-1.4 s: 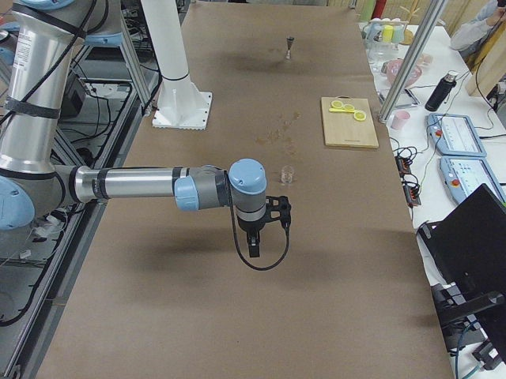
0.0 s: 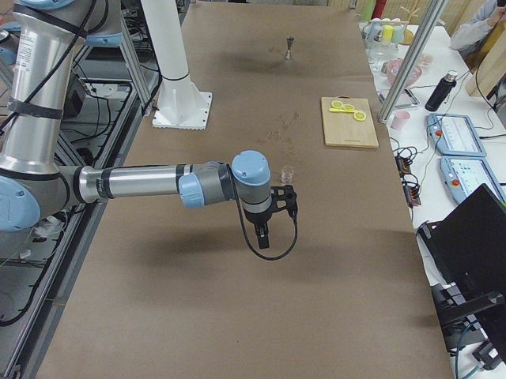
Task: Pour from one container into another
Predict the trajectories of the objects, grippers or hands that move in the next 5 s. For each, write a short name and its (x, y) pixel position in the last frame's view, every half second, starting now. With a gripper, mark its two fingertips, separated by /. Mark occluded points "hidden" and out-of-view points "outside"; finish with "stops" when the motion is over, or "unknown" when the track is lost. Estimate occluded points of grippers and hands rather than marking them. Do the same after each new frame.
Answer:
robot's left gripper: outside outside outside outside/(281, 4) (277, 5)/(283, 12) (273, 21)/(278, 27) (265, 28)/(270, 36) (268, 30)/(271, 38) (273, 32)/(276, 40) (276, 33)/(279, 41) (278, 39)/(281, 46)
robot's right gripper: (260, 219)/(264, 245) (270, 208)/(277, 233) (277, 198)/(289, 221) (282, 190)/(300, 210) (284, 183)/(305, 199) (283, 184)/(307, 196) (276, 187)/(299, 199) (273, 186)/(296, 194) (275, 180)/(297, 186) (277, 171)/(299, 177) (275, 173)/(296, 178)

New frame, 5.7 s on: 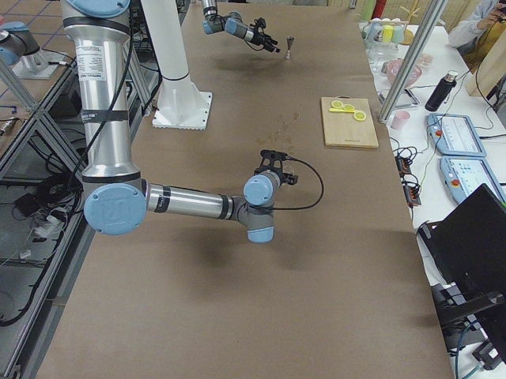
robot's left gripper: (277, 45)/(279, 52) (278, 46)/(280, 53) (280, 47)/(283, 53) (283, 45)/(286, 51) (285, 46)/(288, 52) (287, 47)/(290, 53) (289, 45)/(292, 52) (292, 45)/(294, 51) (294, 48)/(295, 50) (295, 47)/(295, 49) (298, 43)/(299, 44)
robot's right gripper: (269, 171)/(291, 175) (268, 177)/(290, 181) (272, 183)/(294, 186) (277, 182)/(298, 185) (277, 179)/(298, 181) stops

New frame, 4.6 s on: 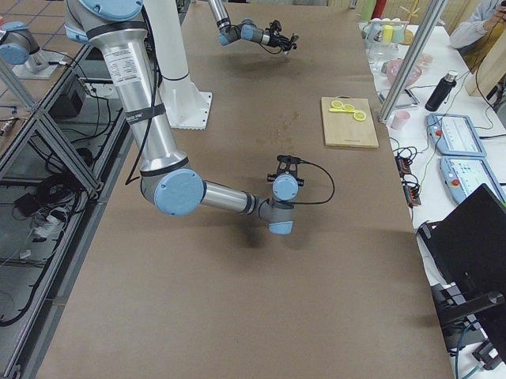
metal jigger: (290, 44) (293, 41) (296, 38) (298, 46) (300, 54) (301, 61) (295, 68) (290, 74) (285, 79) (281, 80) (280, 81)
robot's left gripper: (295, 47)/(296, 48) (299, 42)/(299, 44) (302, 41)/(302, 43) (306, 44)/(306, 46) (310, 52)/(310, 53) (309, 66)/(307, 69) (299, 79)/(297, 81) (296, 84)/(293, 87) (294, 85)/(291, 87) (289, 86)/(287, 87) (286, 85)/(283, 87)
robot's right gripper: (277, 177)/(296, 179) (277, 176)/(295, 179) (279, 176)/(294, 179) (282, 175)/(293, 177) (289, 175)/(300, 176) (303, 166)/(314, 168) (310, 160)/(321, 162) (316, 152)/(327, 154) (310, 134)/(322, 136) (300, 127)/(312, 129) (293, 134)/(305, 133)

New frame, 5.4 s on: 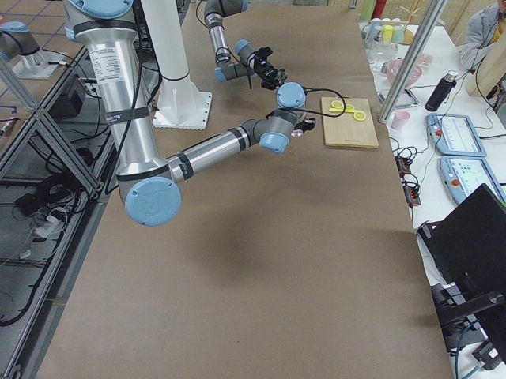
small clear glass cup: (297, 129) (299, 113) (294, 102) (289, 94) (286, 89) (282, 84) stops
robot's right gripper: (292, 131)/(304, 130) (294, 114)/(306, 114) (287, 104)/(299, 104) (284, 97)/(295, 98) (280, 92)/(291, 94) (276, 89)/(287, 91) (275, 90)/(286, 92) (275, 92)/(286, 92) stops

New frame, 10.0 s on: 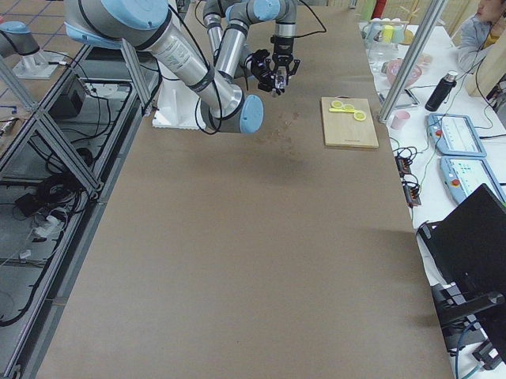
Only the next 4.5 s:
small clear glass cup: (280, 80) (280, 80) (280, 80) (281, 80) (283, 77) (285, 75) (288, 74) (294, 84) (299, 92) (302, 100)
robot's left gripper: (284, 92)/(281, 94) (283, 93)/(280, 95) (283, 93)/(280, 95) (283, 93)/(280, 95) (283, 93)/(280, 95) (283, 93)/(280, 95) (283, 93)/(280, 95) (290, 85)/(287, 87) (295, 80)/(293, 82) (308, 69)/(305, 71)
robot's right gripper: (275, 86)/(286, 86) (275, 86)/(286, 86) (275, 86)/(286, 86) (275, 85)/(286, 85) (275, 82)/(286, 82) (276, 79)/(287, 79) (282, 81)/(294, 81) (288, 90)/(300, 90) (294, 99)/(306, 99) (296, 107)/(308, 107)

